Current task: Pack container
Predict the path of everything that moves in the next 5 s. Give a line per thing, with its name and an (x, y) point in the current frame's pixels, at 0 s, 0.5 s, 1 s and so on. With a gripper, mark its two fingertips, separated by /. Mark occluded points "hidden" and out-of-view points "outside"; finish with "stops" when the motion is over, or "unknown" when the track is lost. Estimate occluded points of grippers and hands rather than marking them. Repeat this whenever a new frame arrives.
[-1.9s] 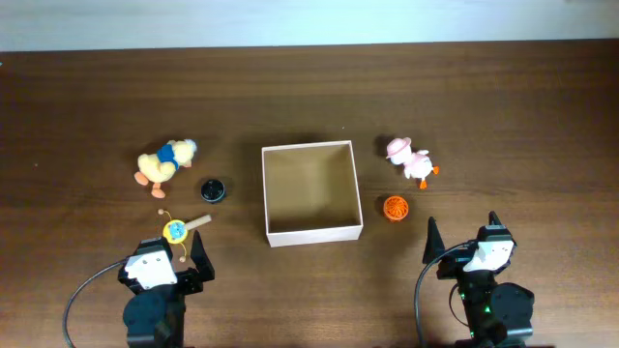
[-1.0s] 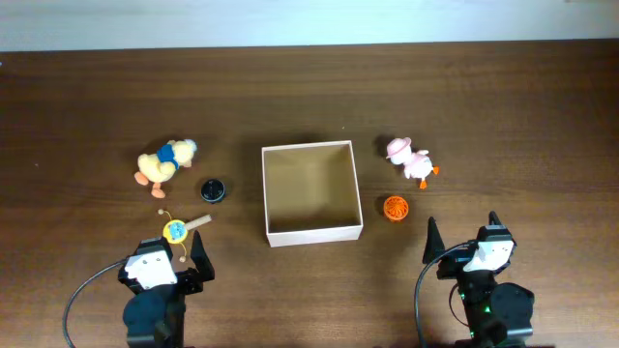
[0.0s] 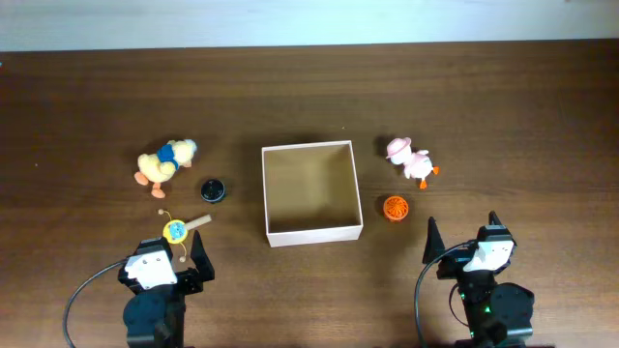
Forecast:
robot's right gripper: (432, 219)/(482, 216) (432, 219)/(482, 216) (432, 219)/(482, 216) (432, 219)/(482, 216) (432, 219)/(482, 216) (433, 218)/(481, 217) (435, 223)/(482, 225) (454, 197)/(511, 200) (415, 179)/(462, 181) (395, 186)/(435, 190) (377, 196)/(417, 190)

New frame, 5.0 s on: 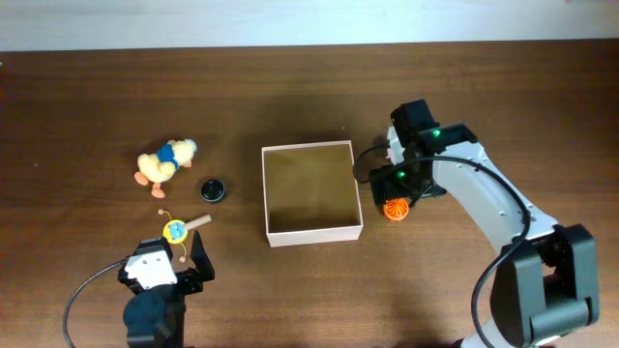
robot's right gripper: (377, 196)/(417, 190) (379, 212)/(419, 206) (377, 209)/(414, 203) (378, 206)/(411, 201) (386, 209)/(403, 207) (389, 210)/(403, 209) (392, 161)/(406, 159) (384, 134)/(400, 131) (341, 136)/(356, 130) (334, 149)/(348, 143) (311, 168)/(324, 161)

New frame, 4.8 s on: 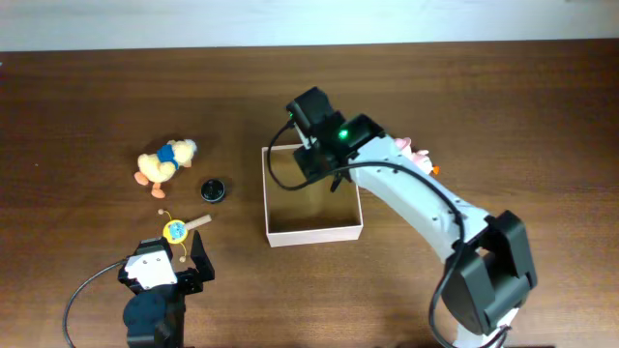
robot's right gripper: (311, 161)/(324, 154) (312, 173)/(325, 165) (315, 175)/(327, 168) (328, 169)/(340, 162) (324, 170)/(348, 157) (320, 170)/(345, 157) (291, 160)/(317, 143) (373, 116)/(406, 105) (395, 149)/(428, 143) (386, 163)/(423, 154) (385, 170)/(421, 162)

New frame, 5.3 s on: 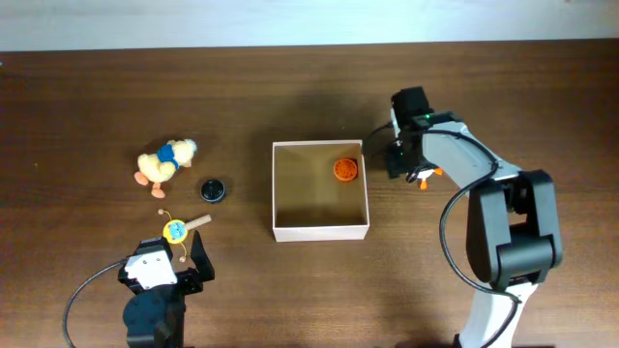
pink and white toy duck: (413, 161) (413, 161) (415, 142) (419, 107) (358, 137) (319, 172) (322, 198) (318, 210) (319, 212) (321, 215) (321, 217)
robot's right gripper: (397, 168)/(420, 162) (414, 167)/(415, 167) (418, 143)/(418, 143) (420, 109)/(420, 109) (351, 133)/(351, 133) (325, 173)/(325, 173) (327, 201)/(327, 201) (323, 212)/(324, 212) (323, 220)/(326, 216) (319, 225)/(330, 211) (312, 226)/(330, 202)

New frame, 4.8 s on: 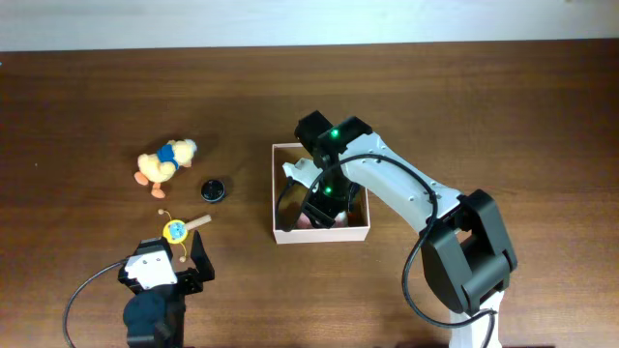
robot's left gripper: (146, 245)/(195, 234) (146, 245)/(195, 234) (146, 245)/(195, 234) (146, 245)/(195, 234) (146, 245)/(195, 234) (143, 234)/(194, 225) (130, 189)/(185, 180) (176, 181)/(221, 175) (188, 191)/(230, 184) (178, 197)/(221, 192) (193, 188)/(235, 186)
robot's right gripper: (316, 227)/(331, 207) (306, 221)/(328, 191) (303, 184)/(328, 154) (376, 102)/(421, 88) (463, 93)/(512, 106) (461, 118)/(507, 131) stops

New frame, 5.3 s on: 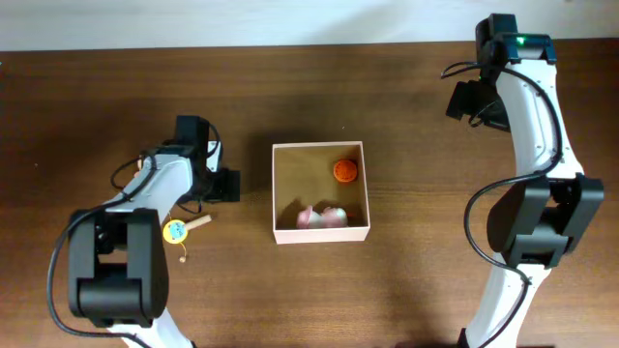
robot's left gripper: (197, 196)/(235, 195) (206, 195)/(227, 195) (202, 184)/(224, 184) (204, 129)/(227, 130) (272, 136)/(294, 144) (301, 160)/(322, 171) (302, 175)/(322, 186) (306, 174)/(325, 184) (310, 168)/(329, 178) (305, 163)/(336, 180) (297, 169)/(332, 188)

